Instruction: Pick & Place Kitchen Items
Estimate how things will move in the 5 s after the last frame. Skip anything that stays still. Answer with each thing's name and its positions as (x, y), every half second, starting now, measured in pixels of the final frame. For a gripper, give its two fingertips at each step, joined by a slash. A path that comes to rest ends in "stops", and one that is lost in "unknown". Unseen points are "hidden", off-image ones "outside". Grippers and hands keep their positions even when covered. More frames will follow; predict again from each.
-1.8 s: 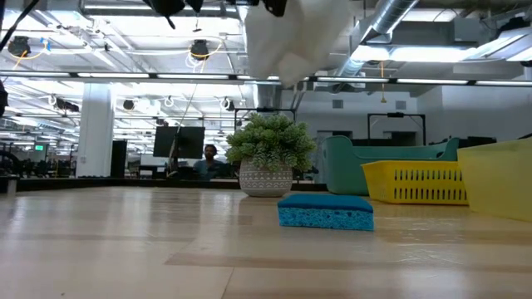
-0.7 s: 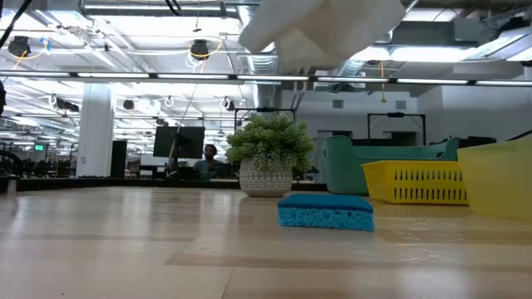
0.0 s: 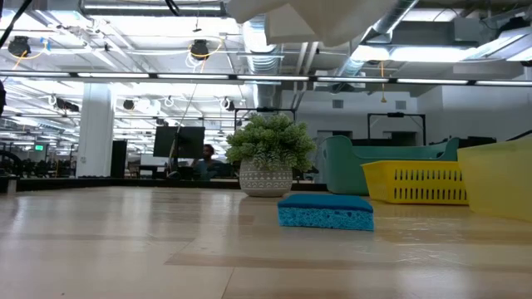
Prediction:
white paper towel: (314, 2) (322, 3) (351, 7) (341, 8) (350, 9) (352, 18) (349, 50) (352, 60) (353, 62) (354, 71) (371, 89)
robot's left gripper: outside outside outside (298, 55)/(298, 60) (221, 7)/outside (156, 10)/(150, 1) (154, 22)/(148, 16) (142, 49)/(140, 48) (131, 65)/(131, 65) (132, 69)/(132, 69) (133, 87)/(133, 87)
robot's right gripper: outside outside outside outside outside outside (351, 13)/(351, 13) (355, 27)/(355, 27) (355, 29)/(355, 29) (359, 42)/(359, 42) (373, 60)/(373, 60)

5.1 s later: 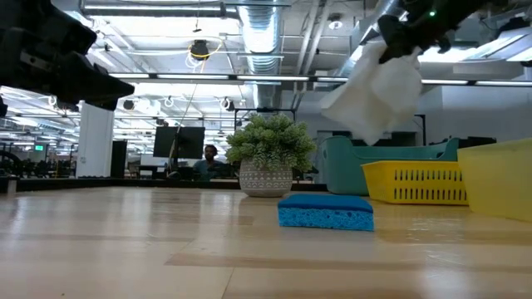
white paper towel: (376, 93) (376, 118) (378, 138) (383, 148) (383, 146) (381, 149) (377, 160) (376, 164) stops
robot's right gripper: (380, 62)/(380, 62) (384, 90)/(384, 90) (372, 120)/(372, 120) (373, 131)/(373, 131) (371, 131)/(377, 130) (370, 102)/(389, 104) (368, 107)/(381, 113) (362, 128)/(362, 128) (359, 149)/(359, 149) (362, 163)/(362, 163) (366, 162)/(366, 162)

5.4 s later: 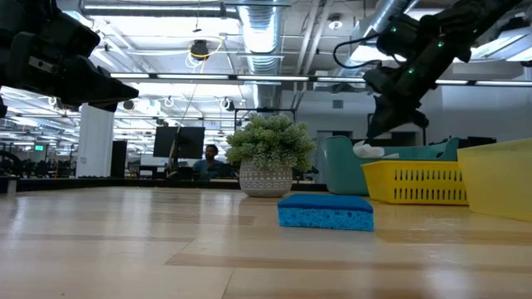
robot's right gripper: (366, 137)/(366, 137) (360, 155)/(360, 155) (359, 157)/(359, 157) (366, 153)/(366, 153) (368, 155)/(368, 155) (377, 160)/(377, 160) (381, 161)/(381, 161) (378, 163)/(378, 163) (370, 158)/(370, 158) (378, 141)/(378, 141) (369, 98)/(369, 98)

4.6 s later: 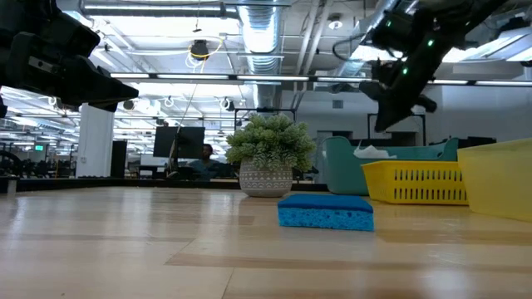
blue sponge: (326, 212) (326, 212) (326, 212) (326, 212) (326, 212) (326, 212) (324, 212) (321, 212) (317, 212) (336, 178) (360, 136)
robot's right gripper: (376, 134)/(376, 134) (368, 91)/(368, 91) (366, 81)/(365, 88) (357, 45)/(356, 78) (335, 57)/(340, 87) (318, 153)/(329, 170) (323, 178)/(334, 190) (327, 200)/(337, 209) (332, 205)/(333, 205) (329, 128)/(329, 128) (370, 100)/(370, 100)

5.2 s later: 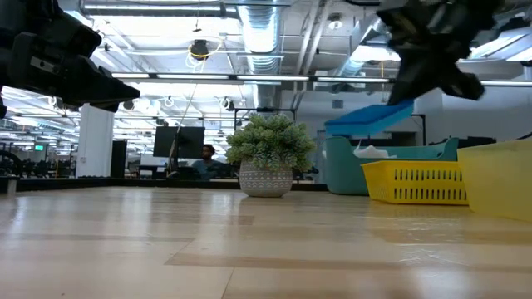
blue sponge: (370, 119) (410, 126) (427, 127) (426, 136) (423, 147) (424, 150) (424, 151) (422, 157) (421, 162) stops
robot's right gripper: (390, 107)/(390, 107) (431, 118)/(431, 118) (458, 122)/(458, 122) (449, 129)/(449, 129) (448, 138)/(448, 138) (450, 141)/(450, 141) (447, 139)/(451, 141) (437, 130)/(450, 139) (422, 81)/(435, 94) (412, 48)/(412, 48) (356, 45)/(356, 45)

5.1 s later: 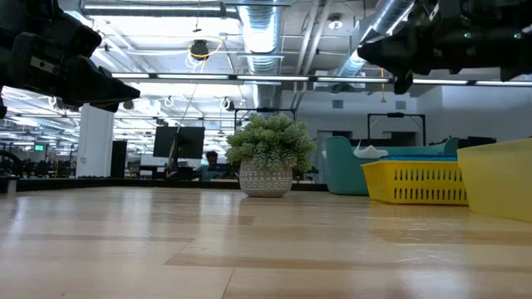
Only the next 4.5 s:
robot's right gripper: (356, 52)/(356, 52) (394, 62)/(394, 62) (423, 67)/(423, 67) (425, 79)/(425, 79) (421, 76)/(421, 76) stops

